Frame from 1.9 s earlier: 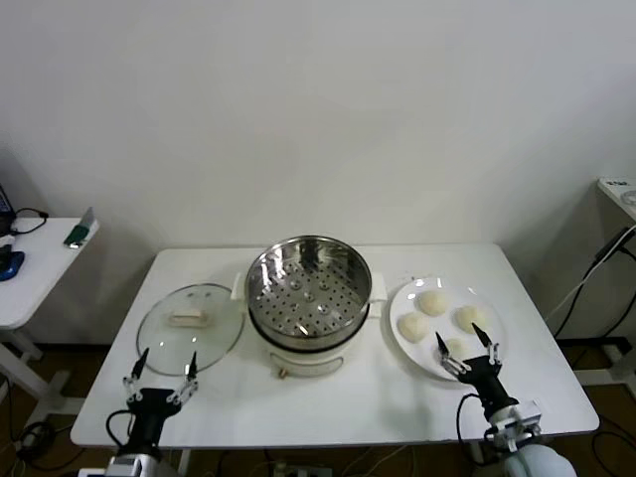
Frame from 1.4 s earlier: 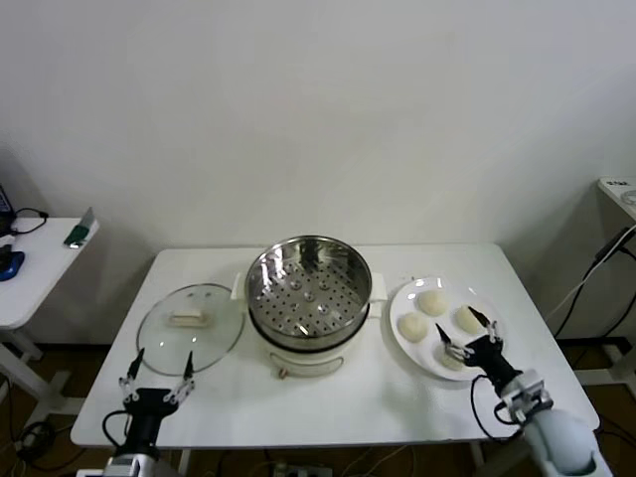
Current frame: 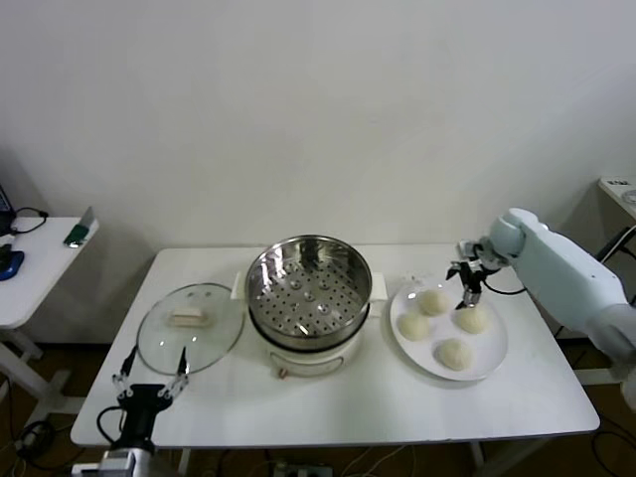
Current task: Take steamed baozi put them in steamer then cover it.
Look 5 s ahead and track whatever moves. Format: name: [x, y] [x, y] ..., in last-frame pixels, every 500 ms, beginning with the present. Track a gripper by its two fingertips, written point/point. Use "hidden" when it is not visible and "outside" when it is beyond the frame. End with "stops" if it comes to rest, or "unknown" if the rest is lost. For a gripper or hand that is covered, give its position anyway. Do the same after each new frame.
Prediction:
white baozi: [432, 303] [432, 303] [432, 303] [430, 301] [399, 256] [370, 224] [346, 242] [322, 260] [307, 271] stops
robot's left gripper: [136, 344]/[183, 346] [137, 344]/[183, 345] [135, 344]/[182, 345] [134, 345]/[181, 346] [133, 347]/[181, 348] [130, 353]/[178, 354] [124, 358]/[173, 359] [124, 363]/[172, 364] stops
robot's right gripper: [448, 283]/[457, 312] [433, 287]/[442, 315] [432, 292]/[441, 318] [432, 288]/[441, 311] [402, 239]/[418, 262] [337, 213]/[364, 229] [303, 245]/[333, 248] [297, 271]/[327, 270] [297, 271]/[331, 269] [306, 238]/[342, 242] [367, 225]/[391, 253]

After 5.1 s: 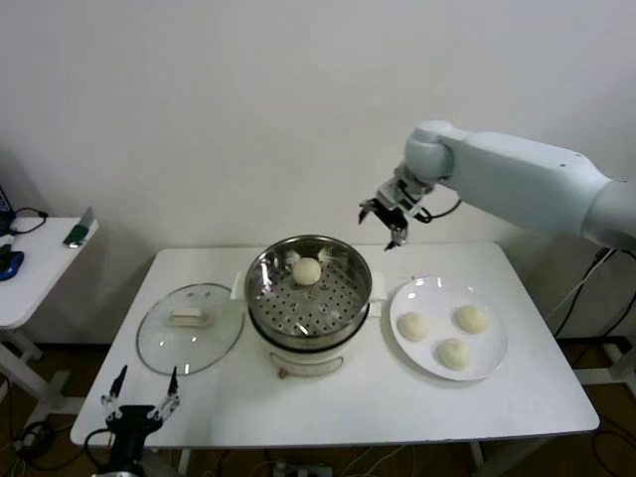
white baozi: [412, 326] [412, 326] [412, 326] [412, 326] [412, 323] [408, 271] [355, 224] [303, 257] [283, 290] [280, 302] [280, 303]
robot's right gripper: [382, 233]/[402, 263] [421, 284]/[434, 315] [418, 310]/[429, 341] [413, 314]/[423, 342] [416, 309]/[424, 333] [405, 246]/[411, 270] [344, 215]/[349, 241] [295, 252]/[302, 278] [285, 285]/[291, 311] [287, 281]/[295, 313] [342, 250]/[354, 282]

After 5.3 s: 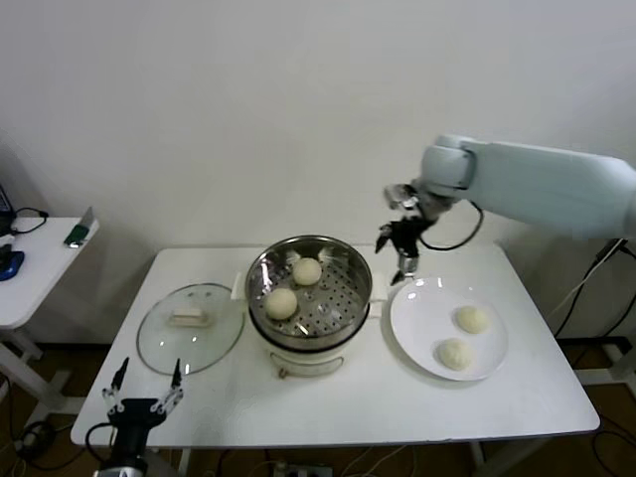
white baozi: [454, 354] [454, 354] [454, 354] [454, 354] [450, 348] [434, 300] [389, 246] [345, 283] [323, 310] [318, 318] [318, 318]
robot's left gripper: [126, 358]/[176, 358] [124, 361]/[175, 362] [123, 364]/[174, 364] [121, 365]/[172, 365] [119, 364]/[170, 363] [119, 365]/[170, 365] [121, 365]/[172, 365] [118, 372]/[169, 372] stops
robot's right gripper: [397, 260]/[412, 294] [453, 309]/[468, 343] [455, 335]/[470, 369] [451, 338]/[466, 370] [448, 338]/[462, 366] [426, 283]/[447, 307] [366, 243]/[398, 255] [319, 288]/[354, 285] [307, 321]/[340, 315] [303, 316]/[341, 310] [335, 262]/[370, 278]

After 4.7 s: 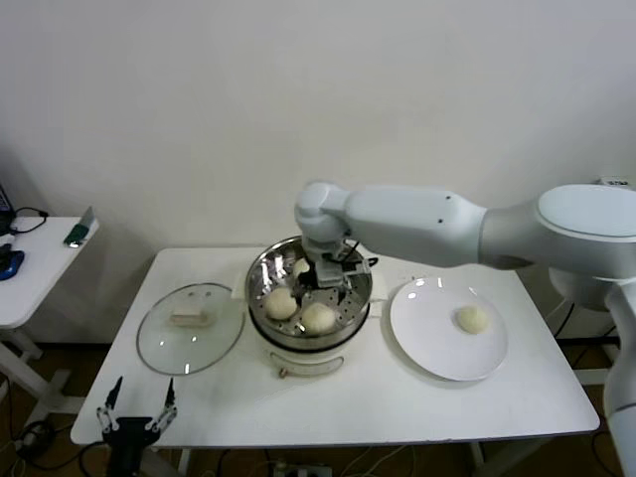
white baozi: [472, 319] [472, 319] [472, 319] [472, 319] [472, 319] [472, 319] [471, 309] [430, 257] [380, 251] [341, 264] [341, 287]
robot's left gripper: [120, 376]/[170, 377] [121, 373]/[171, 374] [119, 375]/[170, 377] [118, 380]/[168, 381] [118, 381]/[168, 382] [119, 382]/[168, 383] [118, 380]/[168, 380] [130, 378]/[179, 379] [139, 381]/[188, 382] [138, 371]/[187, 371] [136, 371]/[184, 370]
robot's right gripper: [307, 299]/[346, 298] [369, 247]/[397, 273] [457, 273]/[471, 305] [484, 301]/[495, 333] [476, 304]/[486, 334] [472, 307]/[482, 334] [472, 300]/[480, 324] [428, 241]/[433, 265] [367, 227]/[371, 253] [345, 259]/[351, 284] [344, 278]/[349, 303]

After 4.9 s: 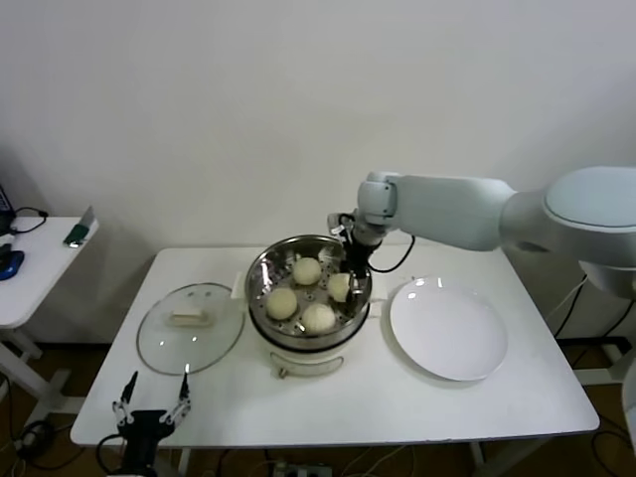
robot's left gripper: [136, 371]/[184, 371] [136, 369]/[184, 369] [136, 369]/[185, 369] [128, 364]/[178, 364] [119, 356]/[170, 358] [113, 336]/[164, 344] [141, 322]/[170, 345] [175, 311]/[185, 336] [185, 299]/[190, 323] [186, 289]/[190, 313] [190, 284]/[193, 303]
robot's right gripper: [345, 277]/[351, 302] [342, 275]/[348, 304] [343, 262]/[350, 292] [350, 228]/[354, 262] [363, 212]/[350, 245] [401, 219]/[375, 242] [450, 255]/[418, 267] [468, 281]/[435, 289] [472, 291]/[438, 298] [470, 296]/[436, 304] [468, 300]/[435, 308]

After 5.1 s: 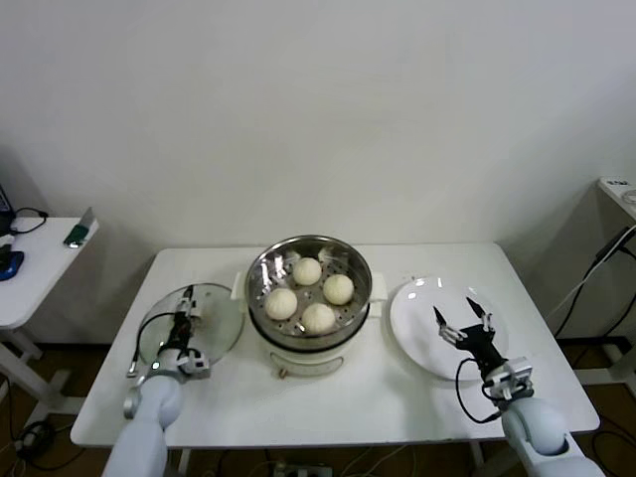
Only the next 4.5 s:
glass lid with cream handle: [190, 329] [178, 327] [146, 317] [146, 300] [196, 289] [258, 278] [296, 279] [309, 285] stops
robot's left gripper: [191, 285]/[194, 302] [183, 292]/[184, 295] [151, 280]/[152, 282] [128, 252]/[129, 255] [198, 246]/[199, 249] [265, 230]/[266, 233] [300, 233]/[300, 236] [310, 242]/[310, 245] stops
robot's right gripper: [468, 300]/[434, 309] [465, 300]/[432, 309] [467, 296]/[434, 306] [467, 293]/[434, 303] [465, 286]/[432, 296] stops

